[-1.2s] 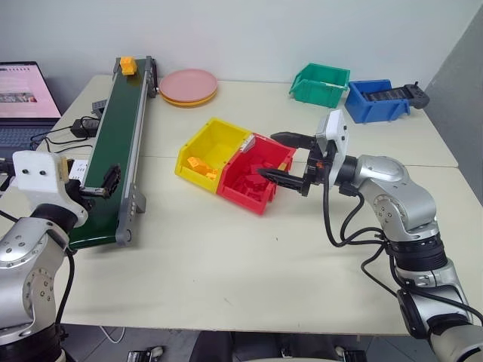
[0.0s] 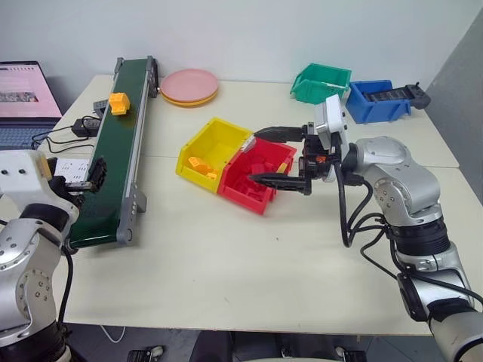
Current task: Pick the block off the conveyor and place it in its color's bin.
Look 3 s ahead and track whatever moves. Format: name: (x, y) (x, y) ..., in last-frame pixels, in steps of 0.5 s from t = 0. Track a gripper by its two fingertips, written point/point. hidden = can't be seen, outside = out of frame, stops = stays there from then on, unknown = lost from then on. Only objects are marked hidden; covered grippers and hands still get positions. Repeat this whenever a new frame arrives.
orange-yellow toy block: (119, 103) (112, 126) (105, 151) (97, 176) (102, 186) (156, 171) (210, 155)
left gripper: (54, 158)/(102, 159) (64, 164)/(108, 164) (76, 168)/(115, 169) (78, 174)/(111, 174) (90, 177)/(116, 178) (142, 153)/(167, 160) (194, 130)/(218, 142)
right gripper: (254, 134)/(248, 177) (256, 137)/(250, 180) (256, 139)/(252, 183) (254, 143)/(251, 188) (255, 143)/(253, 189) (268, 144)/(263, 189) (282, 144)/(274, 189)

